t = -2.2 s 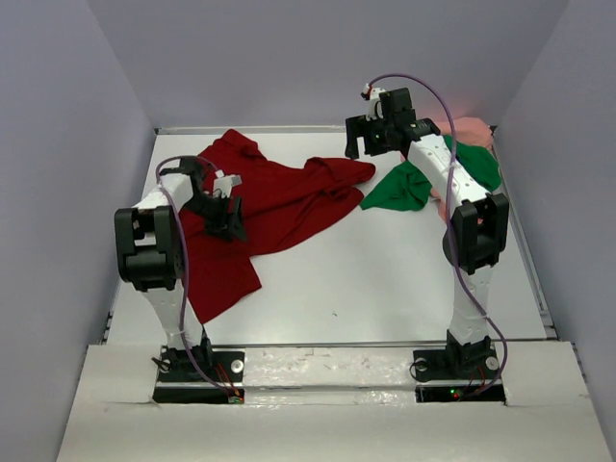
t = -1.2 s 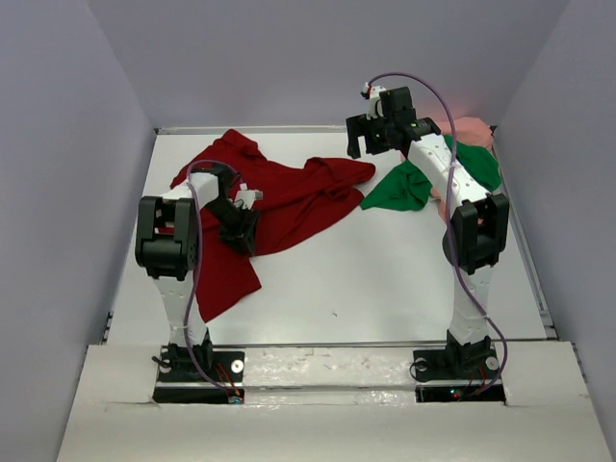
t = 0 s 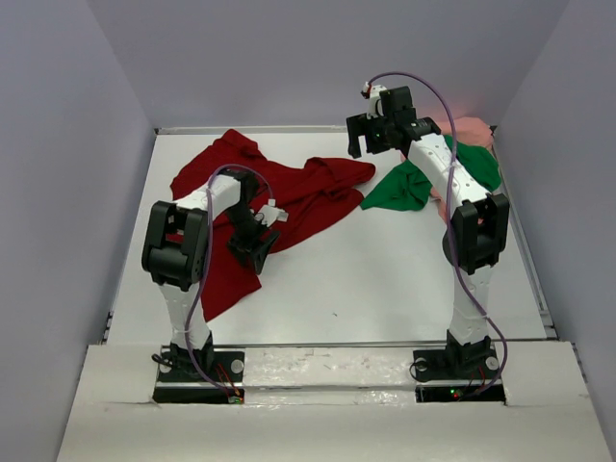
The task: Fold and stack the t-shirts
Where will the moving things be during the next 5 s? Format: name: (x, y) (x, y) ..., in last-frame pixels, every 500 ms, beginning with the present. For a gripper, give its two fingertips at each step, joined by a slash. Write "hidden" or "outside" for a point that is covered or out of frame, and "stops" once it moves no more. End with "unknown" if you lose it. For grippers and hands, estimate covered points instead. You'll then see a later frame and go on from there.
robot's left gripper: (245, 265)/(260, 273) (251, 272)/(266, 279) (241, 261)/(258, 271) (237, 255)/(254, 266) (236, 242)/(254, 253) (166, 245)/(189, 247) (218, 260)/(235, 271) (246, 281)/(257, 297) (243, 268)/(255, 285) (242, 273)/(254, 288) (249, 281)/(249, 281)

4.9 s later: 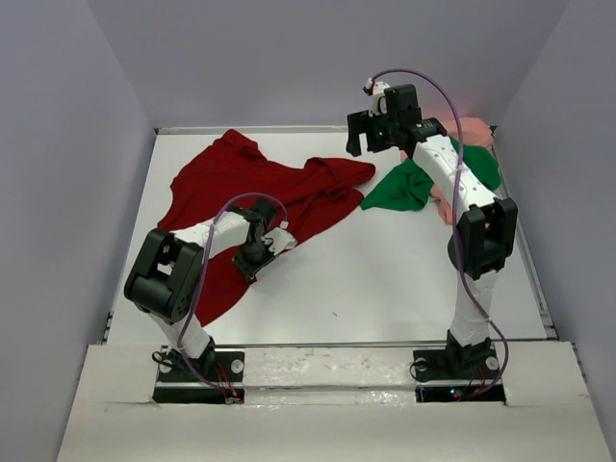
red t-shirt: (247, 212) (247, 212) (247, 212) (259, 200) (270, 188) (279, 173) (278, 145) (284, 195) (295, 177) (285, 184) (278, 145)
robot's left gripper: (249, 281)/(249, 281) (249, 281)/(249, 281) (250, 281)/(250, 281) (252, 281)/(252, 281) (255, 265)/(255, 265) (242, 171)/(242, 171) (108, 114)/(108, 114) (32, 143)/(32, 143) (183, 125)/(183, 125) (201, 151)/(201, 151) (176, 105)/(176, 105)
robot's right gripper: (347, 149)/(373, 142) (340, 192)/(361, 188) (342, 193)/(357, 189) (343, 197)/(343, 197) (345, 165)/(345, 165) (374, 96)/(374, 96) (445, 63)/(445, 63) (551, 38)/(551, 38) (375, 111)/(375, 111) (373, 136)/(373, 136) (387, 84)/(387, 84)

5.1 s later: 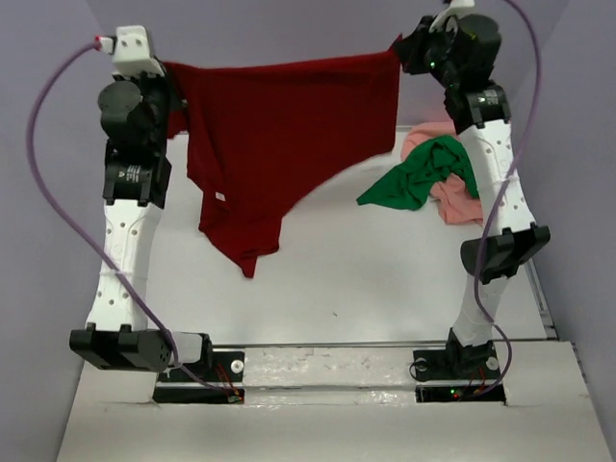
red t-shirt: (276, 137) (258, 175) (316, 244) (306, 204) stops
robot's left gripper: (160, 62)/(160, 62) (53, 114)/(53, 114) (202, 156)/(202, 156) (209, 160)/(227, 158) (194, 150)/(224, 148) (208, 152)/(240, 153) (235, 188)/(260, 189) (238, 202)/(262, 203) (252, 217)/(273, 217) (265, 220)/(265, 220) (233, 200)/(233, 200)
robot's right gripper: (401, 41)/(401, 41) (492, 47)/(492, 47) (398, 142)/(398, 142) (367, 154)/(367, 154) (358, 142)/(381, 140) (362, 134)/(385, 131) (360, 146)/(382, 145) (359, 149)/(381, 147) stops

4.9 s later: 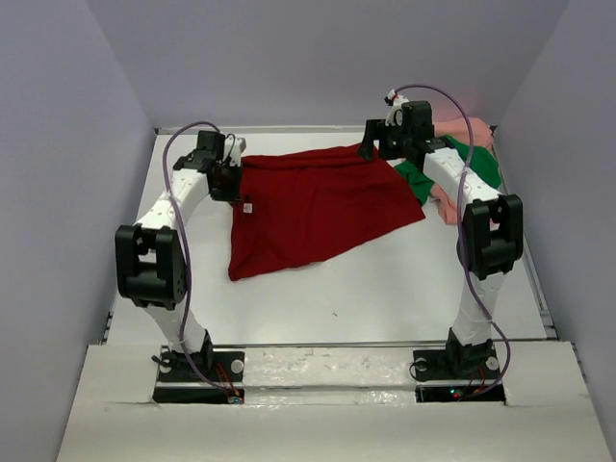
red t-shirt: (307, 204) (296, 209) (275, 220) (268, 223) stops
robot's left gripper: (239, 201)/(239, 201) (197, 226)/(197, 226) (133, 234)/(160, 232) (158, 208)/(189, 206) (180, 196)/(205, 195) (176, 182)/(199, 180) (180, 187)/(199, 184) (185, 188)/(189, 187) (186, 188)/(186, 188) (187, 188)/(187, 188) (188, 182)/(188, 182)
robot's right gripper: (357, 152)/(378, 150) (357, 153)/(378, 151) (356, 155)/(376, 153) (354, 155)/(375, 153) (354, 156)/(375, 153) (354, 156)/(375, 154) (354, 156)/(375, 153) (354, 158)/(375, 155) (351, 160)/(370, 157) (335, 166)/(350, 166) (328, 163)/(339, 164)

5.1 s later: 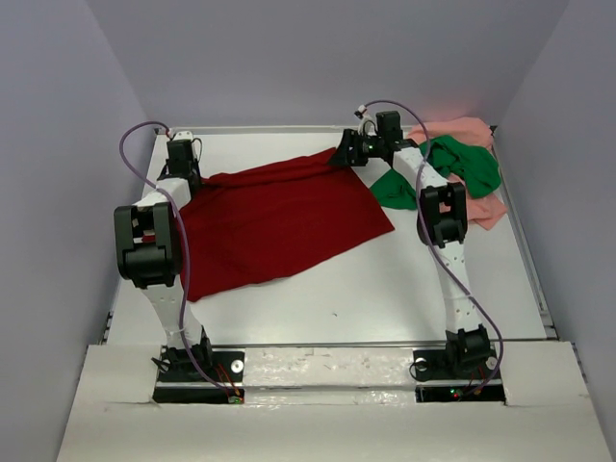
red t-shirt: (266, 223) (266, 223) (266, 223) (266, 223) (267, 220) (271, 206) (276, 192) (263, 149) (274, 186) (279, 203) (282, 206)
robot's left gripper: (188, 182)/(188, 182) (190, 182)/(190, 182) (193, 181)/(193, 181) (194, 181)/(194, 181) (194, 180)/(194, 180) (193, 181)/(193, 181) (173, 129)/(173, 129) (148, 90)/(148, 90) (118, 146)/(118, 146) (151, 83)/(151, 83) (200, 141)/(200, 141)
robot's right gripper: (327, 164)/(337, 165) (326, 167)/(336, 168) (332, 166)/(344, 165) (319, 162)/(327, 162) (321, 168)/(325, 168) (329, 173)/(329, 173) (345, 98)/(345, 98) (372, 71)/(372, 71) (463, 120)/(463, 120) (393, 58)/(393, 58) (366, 140)/(366, 140)

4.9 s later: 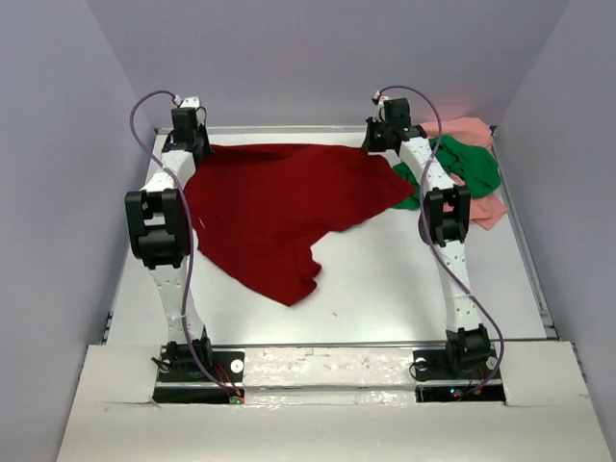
robot's left gripper: (201, 147)/(201, 147) (198, 124)/(198, 124) (208, 141)/(208, 141) (227, 168)/(227, 168) (240, 193)/(257, 194) (218, 193)/(248, 195) (218, 192)/(247, 194) (241, 189)/(270, 192) (240, 196)/(267, 200) (234, 204)/(256, 207) (240, 200)/(241, 201)
robot's right gripper: (367, 146)/(367, 146) (367, 122)/(367, 122) (372, 98)/(372, 98) (369, 133)/(369, 133) (363, 151)/(377, 150) (357, 161)/(378, 159) (355, 149)/(376, 147) (354, 149)/(375, 148) (354, 149)/(375, 148) (354, 150)/(374, 148) (353, 155)/(373, 153)

